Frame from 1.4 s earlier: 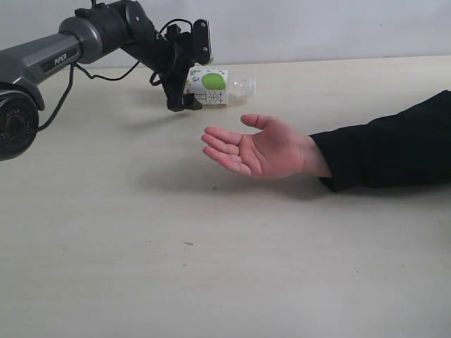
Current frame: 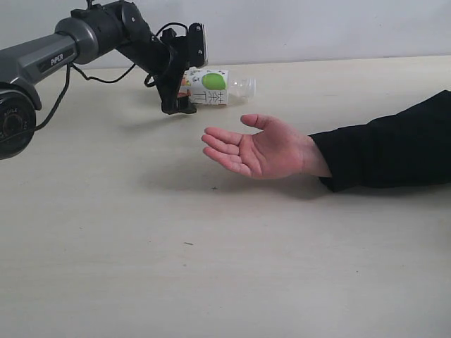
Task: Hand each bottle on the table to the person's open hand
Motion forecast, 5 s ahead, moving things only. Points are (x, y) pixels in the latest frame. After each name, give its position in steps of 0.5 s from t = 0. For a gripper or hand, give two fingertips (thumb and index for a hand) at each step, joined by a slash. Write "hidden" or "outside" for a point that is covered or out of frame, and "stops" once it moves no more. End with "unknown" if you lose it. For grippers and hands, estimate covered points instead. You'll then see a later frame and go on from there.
clear plastic bottle with white and green label: (214, 87) (213, 78) (213, 69) (209, 62) (210, 60) (244, 55) (275, 116) (252, 150) (254, 153) (254, 151) (253, 148)
person's hand: (242, 119)/(205, 130) (241, 120)/(205, 131) (241, 121)/(204, 132) (240, 122)/(204, 133) (240, 124)/(204, 133) (240, 125)/(204, 134) (241, 124)/(204, 134) (242, 125)/(206, 132) (242, 125)/(207, 134) (242, 124)/(212, 132) (244, 120)/(216, 128)
robot's left gripper: (194, 67)/(193, 112) (193, 74)/(193, 104) (191, 72)/(194, 102) (186, 55)/(192, 85) (179, 42)/(196, 73) (214, 37)/(252, 60) (254, 104)/(303, 124) (233, 141)/(282, 149) (237, 150)/(283, 156) (239, 147)/(285, 154) (223, 133)/(289, 157)

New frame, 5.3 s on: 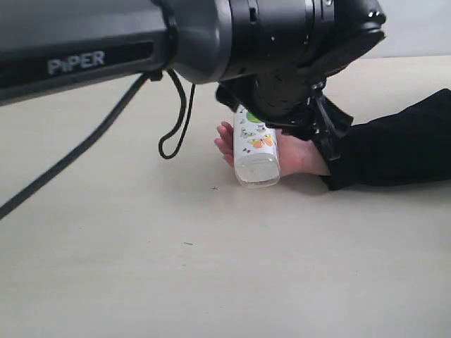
robot's left gripper: (243, 104)/(292, 128) (343, 105)/(343, 105) outside outside outside outside outside outside outside outside outside

